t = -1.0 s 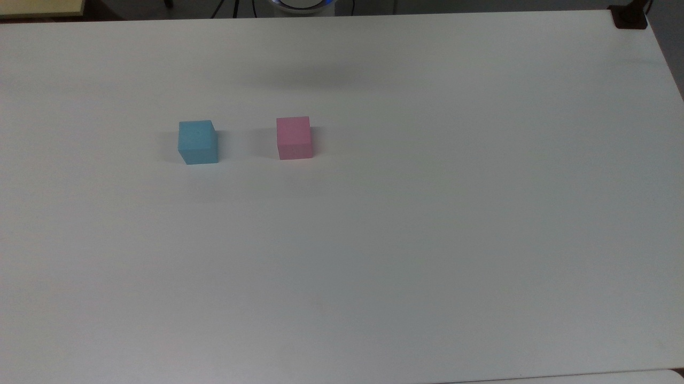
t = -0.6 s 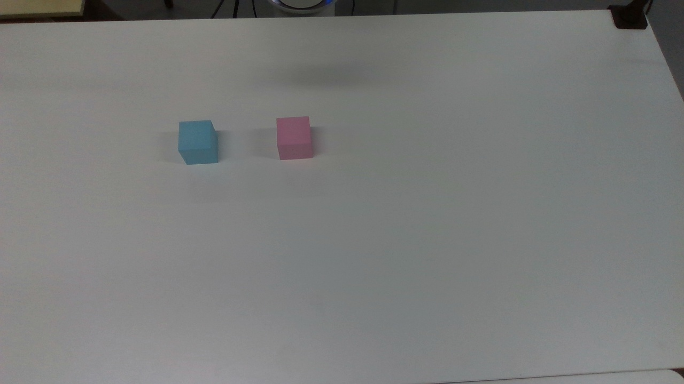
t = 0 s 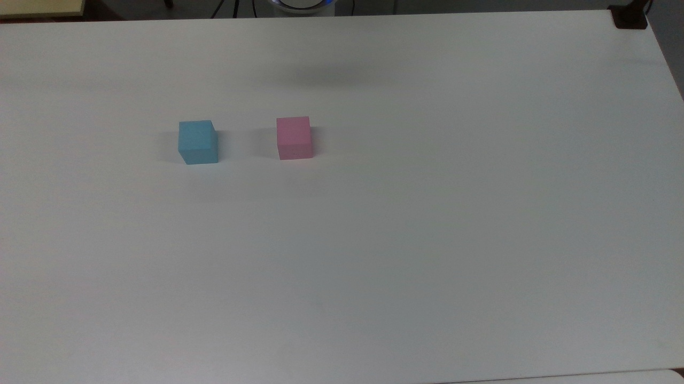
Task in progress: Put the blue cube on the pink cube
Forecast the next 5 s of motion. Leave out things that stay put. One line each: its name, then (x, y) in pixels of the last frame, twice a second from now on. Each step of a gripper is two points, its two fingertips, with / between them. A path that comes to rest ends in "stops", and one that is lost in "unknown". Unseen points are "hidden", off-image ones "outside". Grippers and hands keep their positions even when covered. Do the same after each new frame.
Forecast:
black robot gripper: outside outside outside outside outside outside (136, 25)/(196, 22) (161, 77)/(215, 71) (169, 112)/(221, 108) (168, 143)/(217, 143) (188, 148)/(225, 148)

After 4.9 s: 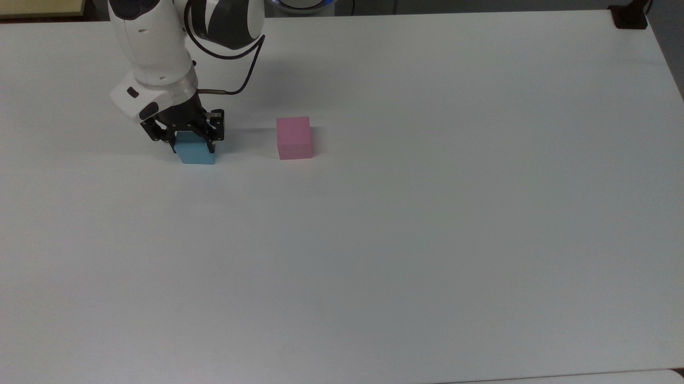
blue cube: (195, 143) (249, 121) (298, 108) (292, 119) stops
black robot gripper: (175, 153)/(213, 153) (230, 131)/(266, 131) (280, 117)/(315, 118) (274, 128)/(308, 131) (266, 127)/(313, 133) (247, 82)/(304, 93) (225, 21)/(285, 32) outside outside outside outside

